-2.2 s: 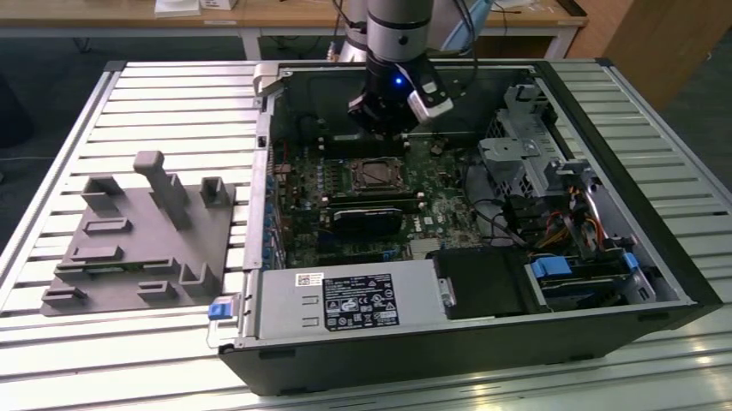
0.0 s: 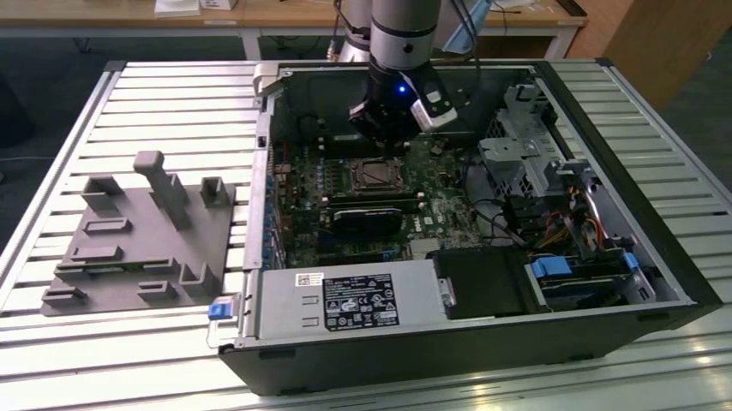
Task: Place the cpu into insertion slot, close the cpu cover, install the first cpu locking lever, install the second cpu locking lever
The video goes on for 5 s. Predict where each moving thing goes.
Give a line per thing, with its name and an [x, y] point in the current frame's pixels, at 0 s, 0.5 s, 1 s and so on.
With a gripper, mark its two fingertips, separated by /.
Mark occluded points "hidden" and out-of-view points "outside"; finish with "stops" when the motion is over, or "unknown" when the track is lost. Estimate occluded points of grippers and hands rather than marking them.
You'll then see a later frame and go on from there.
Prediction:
gripper: [386, 162]/[386, 162] [387, 166]/[386, 166] [387, 169]/[387, 169] [388, 172]/[388, 172] [389, 174]/[388, 174] [389, 171]/[389, 171] [389, 173]/[389, 173] [389, 177]/[389, 177] stops

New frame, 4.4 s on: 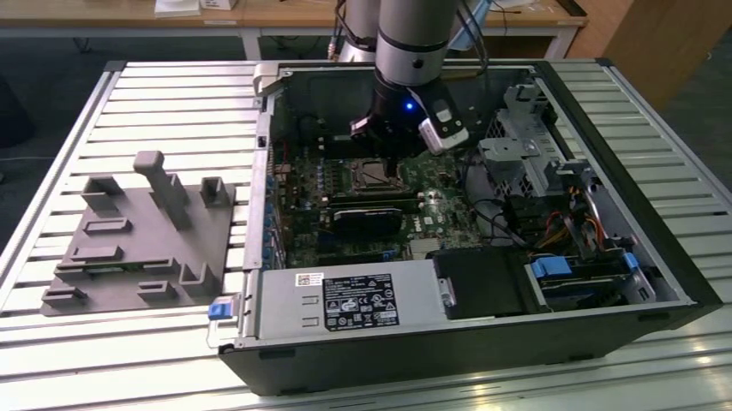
gripper: [389, 179]/[389, 179] [389, 179]/[389, 179] [389, 181]/[388, 181] [388, 182]/[388, 182] [388, 182]/[388, 182] [388, 183]/[387, 183] [387, 185]/[387, 185] [385, 187]/[384, 187] [378, 188]/[378, 188] stops

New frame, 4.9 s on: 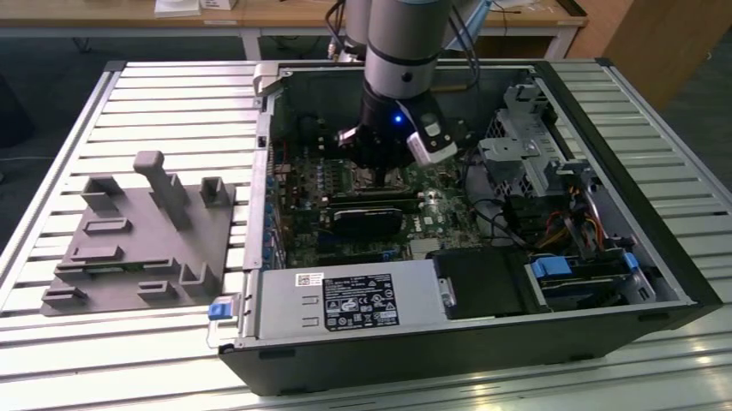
gripper: [378, 189]/[377, 189] [378, 189]/[377, 190] [377, 190]/[377, 190] [377, 190]/[377, 190] [375, 188]/[375, 188] [371, 189]/[370, 189] [370, 189]/[369, 189] [367, 189]/[367, 189] [365, 191]/[365, 191] stops

